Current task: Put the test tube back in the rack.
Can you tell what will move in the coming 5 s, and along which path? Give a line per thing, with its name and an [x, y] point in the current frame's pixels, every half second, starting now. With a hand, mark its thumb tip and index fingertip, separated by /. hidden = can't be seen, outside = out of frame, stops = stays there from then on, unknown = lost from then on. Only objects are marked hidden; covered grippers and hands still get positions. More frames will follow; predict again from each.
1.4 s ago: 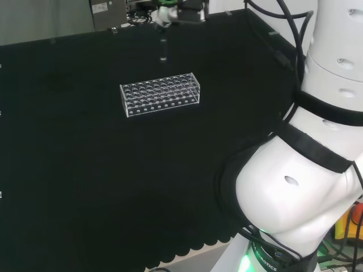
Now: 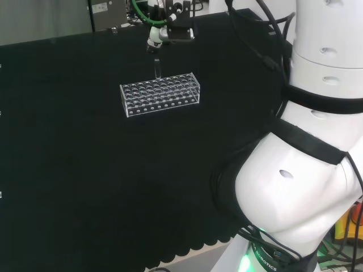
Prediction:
clear glass test tube: [157, 59] [160, 62] [164, 65] [165, 67] [164, 67] [164, 68] [164, 69] [164, 71] [164, 74] [164, 77] [164, 80]
robot hand: [152, 52]/[159, 48] [156, 56]/[163, 52] [160, 60]/[167, 56] [160, 61]/[167, 58] [158, 60]/[166, 57] [159, 62]/[166, 59] [159, 63]/[167, 60] [160, 65]/[167, 62] [159, 70]/[167, 66] [159, 75]/[167, 70] [158, 77]/[167, 73]

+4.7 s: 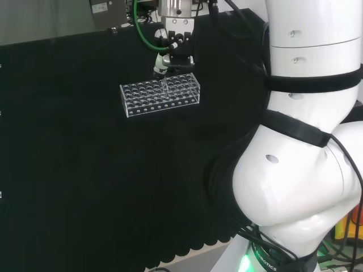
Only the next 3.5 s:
clear glass test tube: [164, 79] [164, 80] [164, 81] [163, 83] [164, 86] stops
robot hand: [158, 76]/[167, 72] [158, 78]/[167, 73] [159, 79]/[167, 74] [159, 81]/[167, 76] [159, 85]/[167, 80] [160, 89]/[168, 83] [147, 76]/[172, 69] [145, 58]/[172, 53]

